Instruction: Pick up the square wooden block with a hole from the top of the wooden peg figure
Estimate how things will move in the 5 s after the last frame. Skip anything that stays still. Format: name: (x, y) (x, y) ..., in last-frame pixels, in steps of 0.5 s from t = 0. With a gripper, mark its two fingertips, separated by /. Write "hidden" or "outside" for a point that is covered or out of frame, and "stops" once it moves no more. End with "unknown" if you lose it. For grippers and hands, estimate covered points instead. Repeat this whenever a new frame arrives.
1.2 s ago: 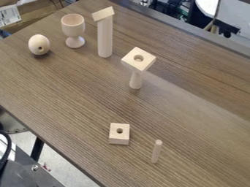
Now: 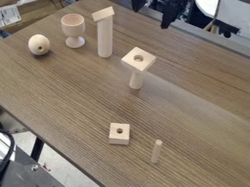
square wooden block with hole: (139, 61) (139, 61) (139, 61) (139, 61) (139, 61) (139, 61) (139, 61) (139, 61) (139, 61) (140, 57) (141, 35)
black robot gripper: (136, 11)/(164, 28) (134, 31)/(162, 47) (130, 45)/(158, 61) (129, 51)/(157, 66) (130, 51)/(158, 67) (127, 50)/(154, 66) (126, 52)/(152, 67) (125, 55)/(152, 70) (125, 57)/(151, 71) (127, 53)/(150, 66) (129, 30)/(153, 45)

